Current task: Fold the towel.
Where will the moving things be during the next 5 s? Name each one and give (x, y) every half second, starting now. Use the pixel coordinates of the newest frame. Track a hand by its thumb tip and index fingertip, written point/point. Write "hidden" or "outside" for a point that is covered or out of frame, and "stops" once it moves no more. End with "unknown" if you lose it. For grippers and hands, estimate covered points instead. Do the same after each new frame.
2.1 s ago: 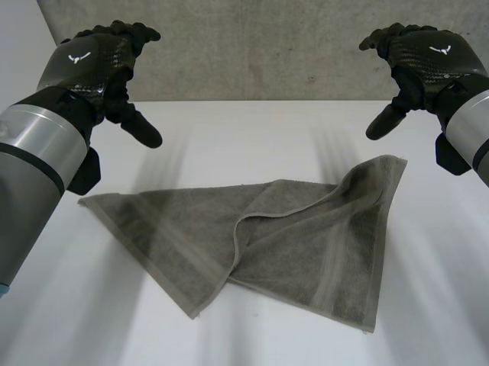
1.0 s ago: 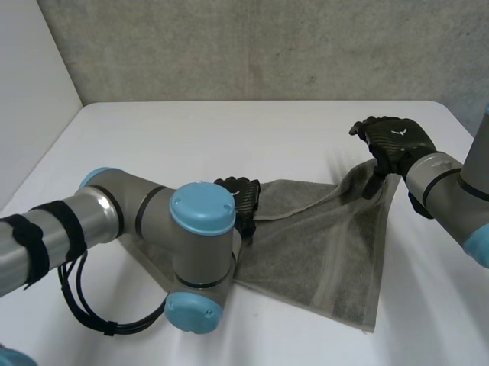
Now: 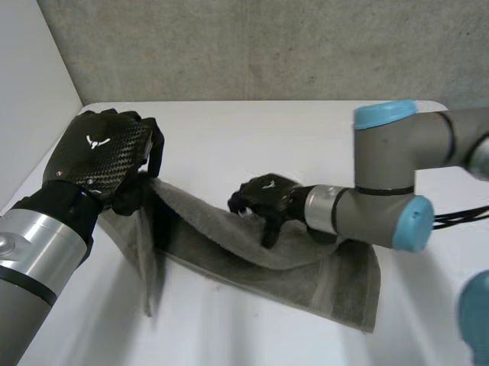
grey towel: (252, 252) (264, 114) (271, 189) (313, 175) (300, 205) (287, 235) (271, 178) (239, 155) (233, 207) (233, 210) (233, 213)
left robot hand: (143, 184)/(153, 175) (122, 17)/(127, 2) (184, 223)/(199, 153) (248, 234)/(260, 156) (204, 225)/(215, 176) (160, 215)/(170, 195) (175, 137)/(189, 117) (167, 170)/(179, 141) (152, 244)/(164, 211) (136, 256)/(152, 219) (132, 266)/(147, 227)
right robot hand: (267, 245)/(233, 209) (327, 35)/(316, 9) (322, 232)/(291, 200) (352, 141)/(335, 117) (370, 171)/(350, 146) (388, 201)/(366, 176) (339, 142)/(323, 120) (327, 184)/(307, 157) (341, 245)/(315, 211) (350, 254)/(324, 219) (356, 253)/(331, 218)

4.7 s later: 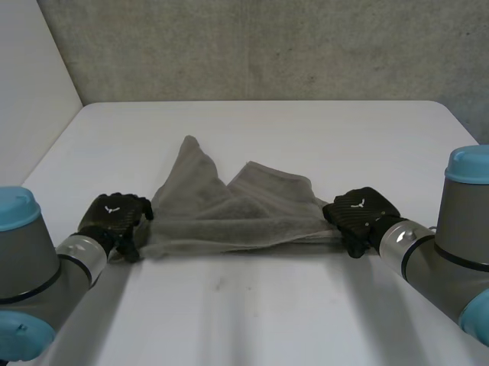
grey towel: (233, 210) (233, 214) (233, 214) (256, 191) (284, 194) (265, 180) (258, 182) (258, 187) stops
left robot hand: (134, 259)/(151, 217) (131, 271)/(144, 233) (136, 261)/(148, 241) (112, 166)/(121, 154) (120, 138)/(133, 127) (127, 159)/(135, 151) (116, 171)/(121, 163) (106, 177)/(111, 169) (106, 180)/(111, 172) stops
right robot hand: (354, 253)/(328, 218) (358, 253)/(332, 218) (358, 254)/(332, 219) (386, 167)/(372, 142) (403, 141)/(380, 122) (353, 203)/(326, 180) (356, 216)/(333, 178) (367, 211)/(346, 176) (359, 213)/(339, 190) (353, 214)/(335, 193) (359, 218)/(338, 191)

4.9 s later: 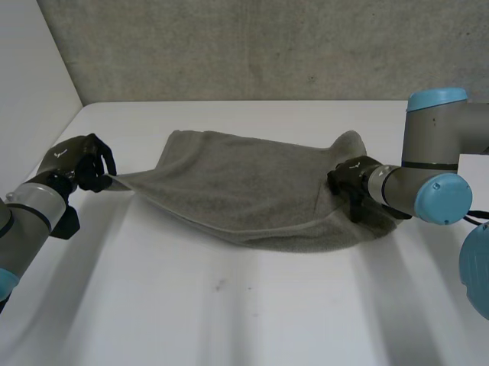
grey towel: (258, 190) (260, 189) (263, 188) (263, 173) (261, 149) (259, 124) (262, 150) (266, 200) (269, 205) stops
left robot hand: (108, 182)/(113, 175) (108, 182)/(113, 175) (108, 182)/(113, 175) (102, 162)/(109, 154) (93, 127)/(101, 120) (85, 93)/(94, 86) (79, 123)/(88, 116) (87, 177)/(94, 170) (135, 161)/(142, 143) (141, 171)/(145, 115) (136, 188)/(141, 119)
right robot hand: (355, 219)/(334, 191) (372, 212)/(352, 191) (388, 206)/(371, 191) (399, 182)/(384, 169) (408, 147)/(394, 134) (417, 112)/(405, 98) (435, 140)/(419, 123) (447, 194)/(427, 174) (413, 191)/(397, 169) (412, 200)/(391, 149) (417, 222)/(399, 176)

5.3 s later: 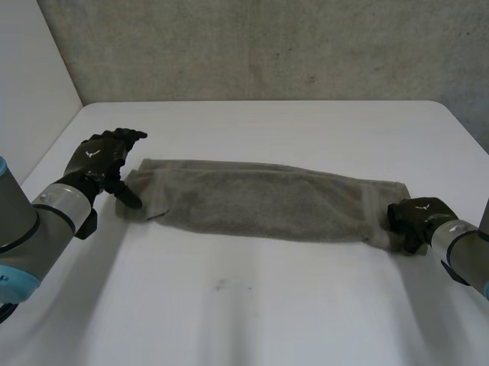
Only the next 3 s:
grey towel: (269, 203) (270, 208) (271, 214) (270, 215) (262, 215) (248, 218) (243, 219)
left robot hand: (138, 205)/(145, 135) (139, 208)/(146, 138) (140, 211)/(148, 140) (148, 211)/(158, 138) (173, 207)/(184, 132) (208, 204)/(217, 130) (216, 218)/(228, 146)
right robot hand: (409, 249)/(393, 227) (363, 242)/(341, 212) (318, 234)/(288, 197) (340, 235)/(314, 192) (332, 216)/(313, 180) (305, 223)/(285, 167) (286, 226)/(266, 163)

